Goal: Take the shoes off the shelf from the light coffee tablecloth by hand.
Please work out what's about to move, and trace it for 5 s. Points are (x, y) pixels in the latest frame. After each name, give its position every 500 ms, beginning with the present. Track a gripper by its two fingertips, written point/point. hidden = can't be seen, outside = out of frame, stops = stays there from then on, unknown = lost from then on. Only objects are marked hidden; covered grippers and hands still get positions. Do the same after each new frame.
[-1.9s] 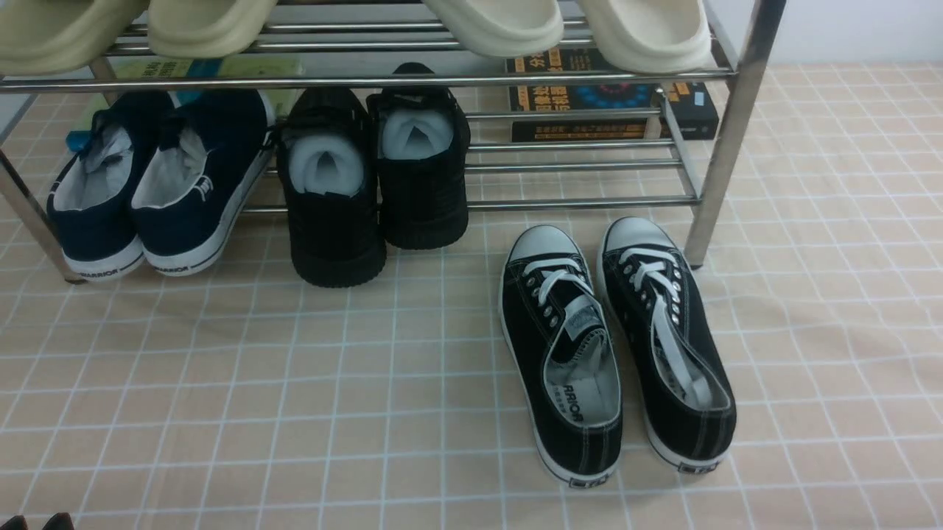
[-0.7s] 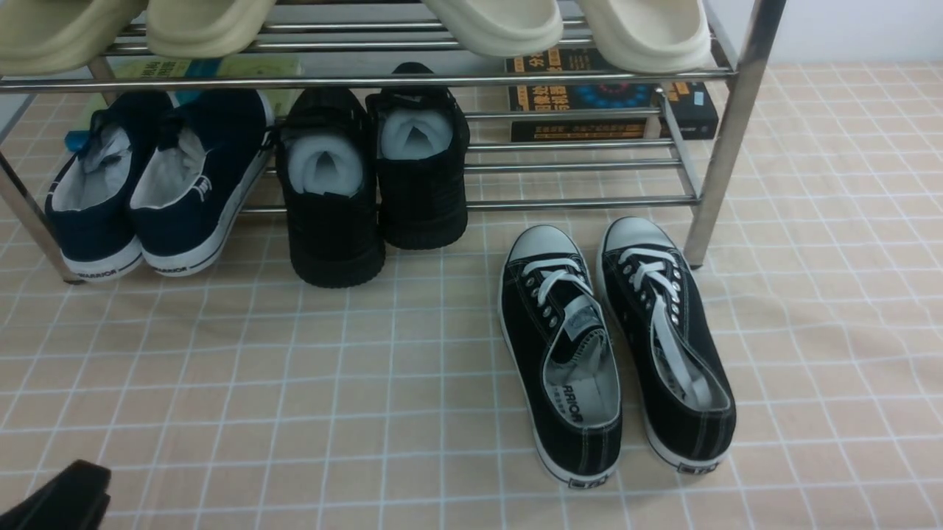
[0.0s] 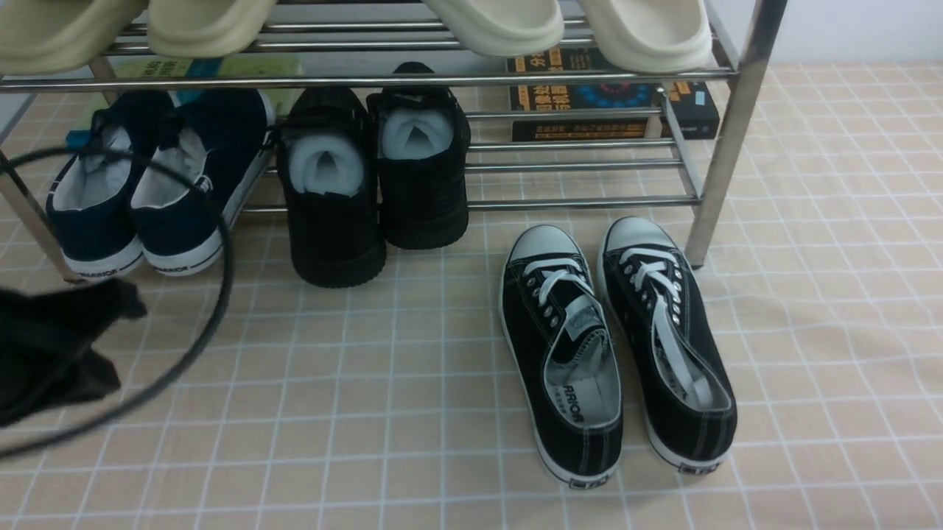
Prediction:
black knit sneaker: (332, 185) (332, 185) (327, 190) (310, 200) (277, 312) (273, 375) (277, 376) stops
robot's left gripper: (103, 385)/(110, 381) (208, 208)/(260, 187) (271, 194)/(306, 171) (280, 190)/(281, 189) (226, 306)/(228, 306) (238, 341)/(240, 341) (242, 372)/(248, 370) (211, 362)/(260, 349) (108, 349)/(108, 349) (52, 423)/(52, 423) (59, 422)/(60, 422)
robot's right gripper: outside outside outside outside outside outside outside outside outside (867, 473)/(868, 473) (606, 380)/(609, 379)

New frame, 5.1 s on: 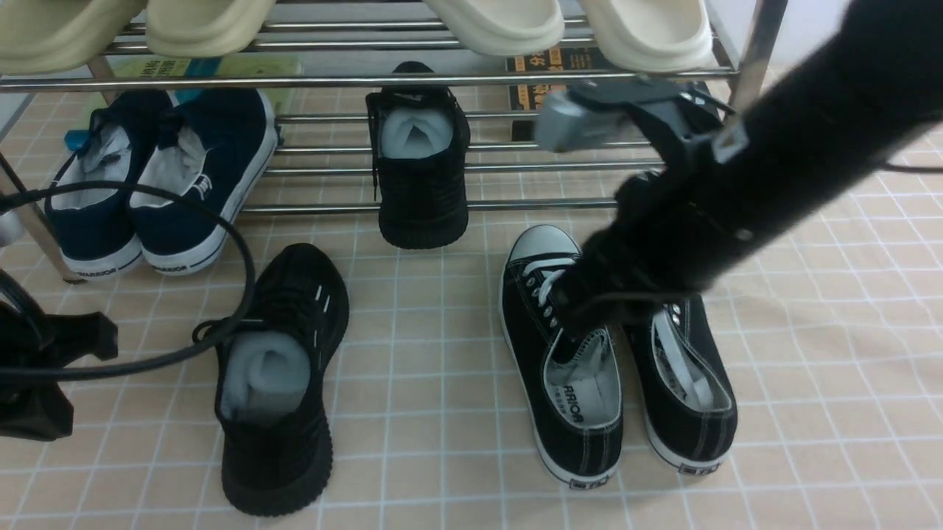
black knit sneaker: (420, 158) (420, 158) (419, 160) (417, 183) (439, 203) (445, 317) (420, 296) (415, 326) (415, 361) stops
robot's left gripper: (60, 422)/(61, 422) (58, 421)/(63, 420) (60, 409)/(66, 407) (60, 403)/(68, 400) (58, 411)/(67, 409) stops
robot's right gripper: (564, 333)/(574, 329) (354, 190)/(407, 167) (348, 181)/(397, 160) (406, 196)/(409, 195) (396, 218)/(400, 216) (405, 333)/(409, 330) (385, 297)/(389, 294) (369, 341)/(380, 331) (353, 265)/(403, 220) (492, 138)/(523, 113) (893, 407)/(893, 407)

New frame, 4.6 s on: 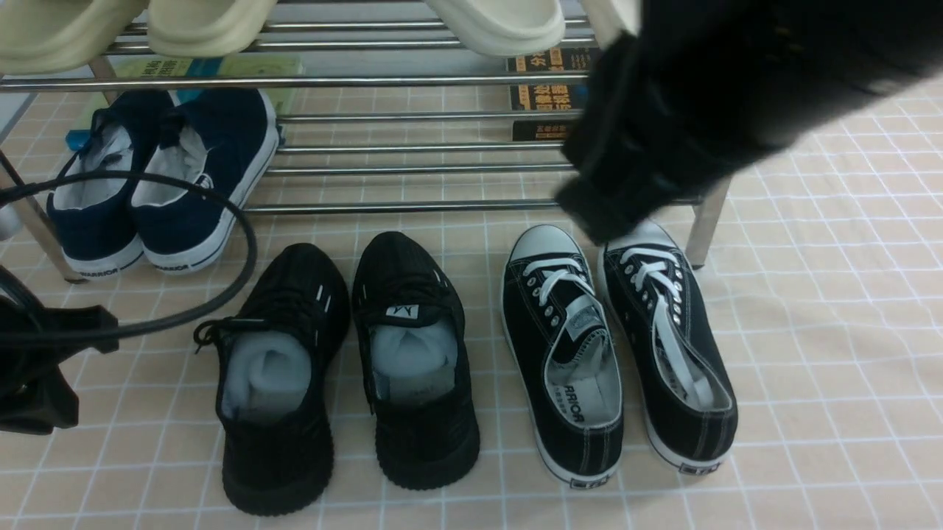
robot's left gripper: (53, 416)/(70, 411) (52, 415)/(71, 410) (30, 418)/(51, 413) outside/(21, 415) outside/(8, 419) outside outside outside outside (34, 413)/(34, 413) (1, 235)/(4, 235)
robot's right gripper: (569, 160)/(587, 142) (837, 476)/(837, 476) (754, 507)/(754, 507) (754, 507)/(754, 507) (847, 412)/(847, 412) outside outside stops

